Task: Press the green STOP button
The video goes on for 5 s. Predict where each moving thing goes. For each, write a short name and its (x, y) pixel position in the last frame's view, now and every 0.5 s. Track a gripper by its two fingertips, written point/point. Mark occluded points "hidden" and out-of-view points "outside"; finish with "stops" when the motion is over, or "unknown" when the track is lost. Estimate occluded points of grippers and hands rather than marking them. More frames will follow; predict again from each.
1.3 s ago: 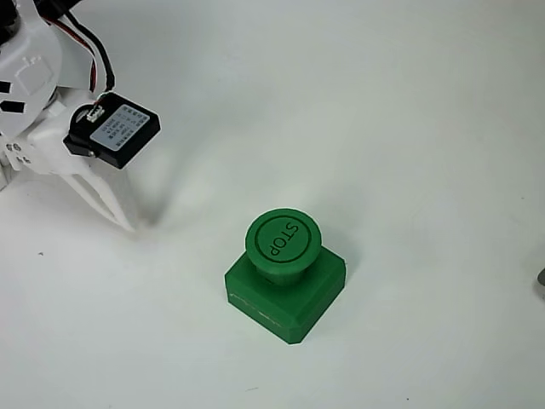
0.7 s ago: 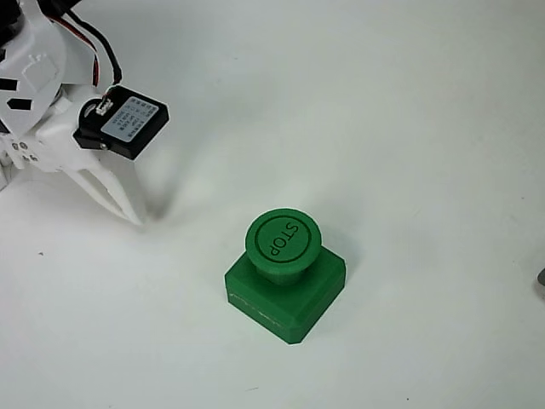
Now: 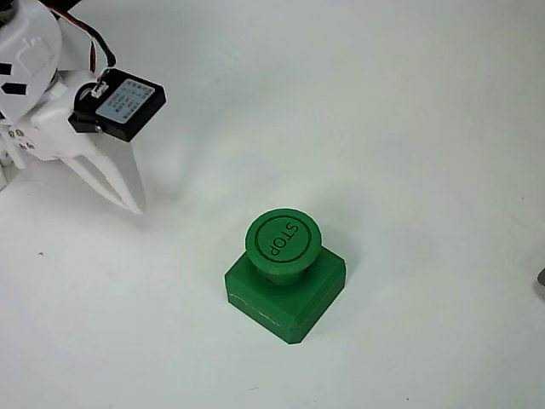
white robot gripper: (136, 213)/(144, 211) (154, 214)/(163, 215) (171, 215)/(183, 219) (191, 215)/(205, 221) (222, 214)/(237, 220) (253, 213)/(269, 219) (271, 215)/(287, 221) (269, 223)/(284, 229) (270, 227)/(285, 233) (274, 230)/(288, 236) (276, 232)/(289, 238)

